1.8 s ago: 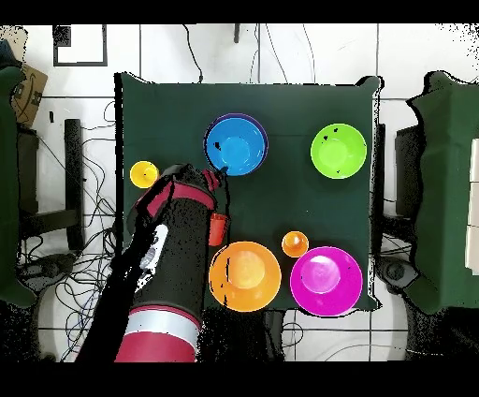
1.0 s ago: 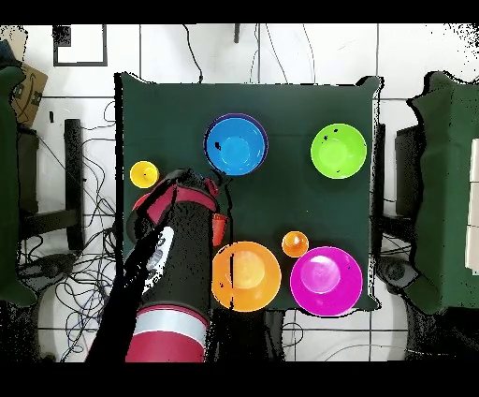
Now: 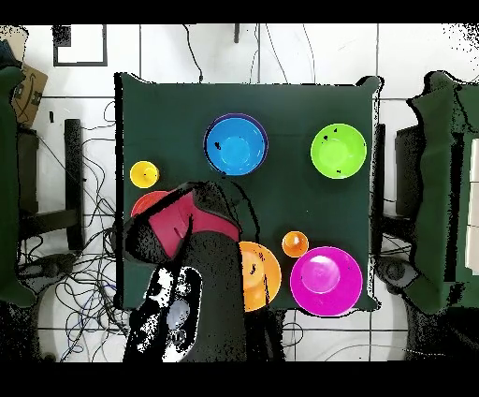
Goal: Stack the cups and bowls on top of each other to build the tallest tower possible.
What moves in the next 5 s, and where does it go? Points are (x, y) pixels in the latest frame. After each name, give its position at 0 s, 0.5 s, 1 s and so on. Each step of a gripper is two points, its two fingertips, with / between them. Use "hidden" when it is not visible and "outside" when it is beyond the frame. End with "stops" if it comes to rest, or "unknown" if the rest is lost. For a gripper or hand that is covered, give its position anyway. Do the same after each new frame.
gripper: (227, 208)/(240, 202) (262, 204)/(277, 198) (285, 197)/(300, 191) (288, 192)/(303, 186) (278, 191)/(294, 184) (270, 187)/(285, 179) (265, 188)/(280, 181) (259, 191)/(273, 184) (255, 193)/(269, 186) (254, 188)/(268, 180) (247, 167)/(262, 161)

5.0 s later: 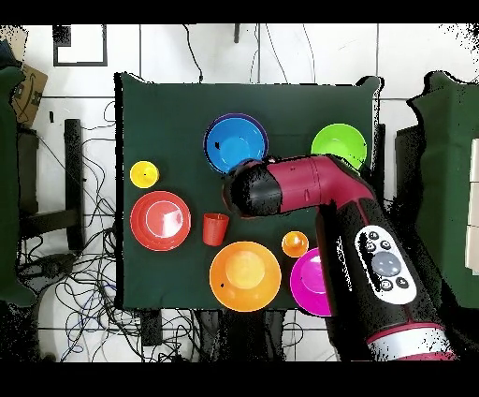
gripper: (248, 170)/(263, 164) (246, 149)/(262, 145) (250, 141)/(267, 137) (249, 162)/(265, 159) (258, 179)/(275, 176) (264, 187)/(281, 183) (264, 194)/(280, 190) (266, 208)/(282, 202) (277, 224)/(291, 213) (277, 225)/(291, 215) (276, 227)/(288, 216)

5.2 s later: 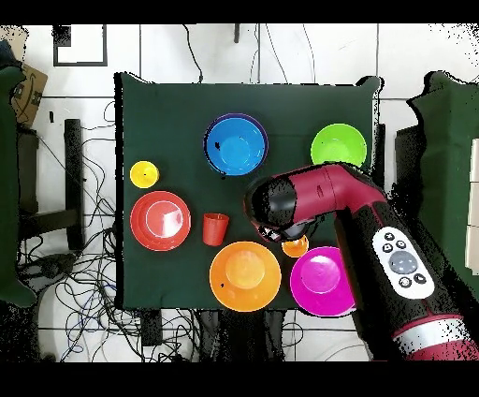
gripper: (278, 231)/(289, 221) (284, 234)/(295, 224) (295, 238)/(307, 227) (301, 245)/(312, 234) (307, 259)/(319, 249) (317, 270)/(329, 260) (315, 284)/(327, 275) (303, 286)/(314, 277) (296, 289)/(308, 280) (290, 294)/(301, 284) (283, 291)/(294, 281)

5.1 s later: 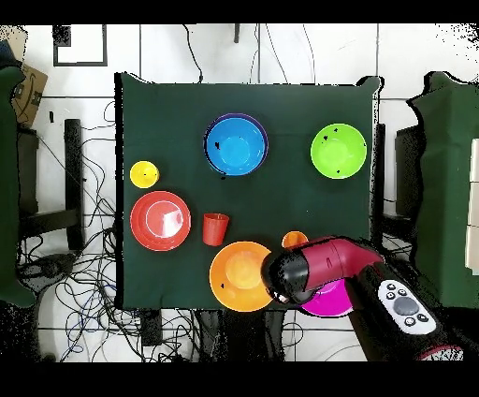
magenta bowl: (326, 281) (326, 281) (326, 281) (326, 281) (326, 281) (327, 281) (329, 280) (329, 280) (329, 281) (327, 279) (329, 255)
small orange cup: (295, 244) (295, 244) (295, 244) (295, 244) (295, 245) (294, 245) (295, 245) (295, 245) (294, 243) (294, 243) (279, 236)
gripper: (283, 291)/(293, 281) (282, 290)/(291, 279) (284, 289)/(293, 278) (291, 290)/(301, 281) (295, 295)/(306, 286) (293, 300)/(303, 291) (288, 293)/(298, 284) (287, 292)/(297, 283) (293, 287)/(295, 286) (294, 287)/(295, 286) (305, 277)/(305, 277)

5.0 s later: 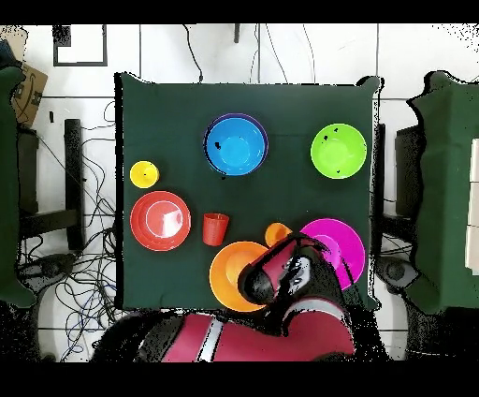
magenta bowl: (329, 255) (334, 246) (347, 247) (358, 249) (363, 244) (359, 240) (333, 214) (317, 206) (311, 206) (299, 203) (281, 193)
small orange cup: (279, 236) (265, 228) (265, 228) (265, 228) (265, 228) (265, 228) (265, 228) (265, 228) (265, 228) hidden hidden
gripper: (305, 277)/(305, 277) (316, 272)/(316, 272) (329, 274)/(329, 274) (336, 273)/(336, 273) (332, 259)/(332, 259) (324, 248)/(324, 248) (298, 227)/(298, 227) (283, 226)/(283, 226) (281, 230)/(281, 230) (272, 224)/(272, 224) (257, 221)/(257, 221)

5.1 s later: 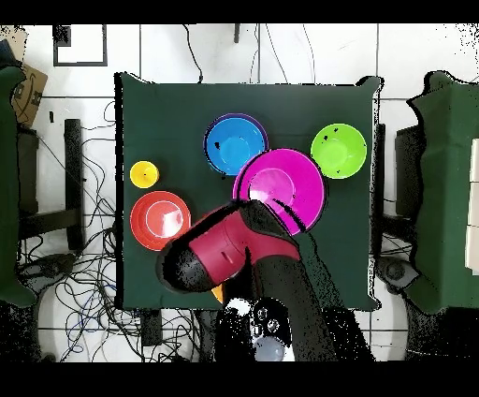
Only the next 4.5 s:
magenta bowl: (279, 193) (265, 187) (254, 182) (250, 183) (228, 179) (215, 171) (221, 163) (226, 156) (227, 155) (237, 157)
gripper: (253, 220)/(253, 220) (237, 213)/(237, 213) (232, 212)/(232, 212) (226, 212)/(226, 212) (206, 211)/(206, 211) (197, 201)/(197, 201) (205, 193)/(205, 193) (209, 187)/(209, 187) (212, 187)/(212, 187) (223, 189)/(223, 189)

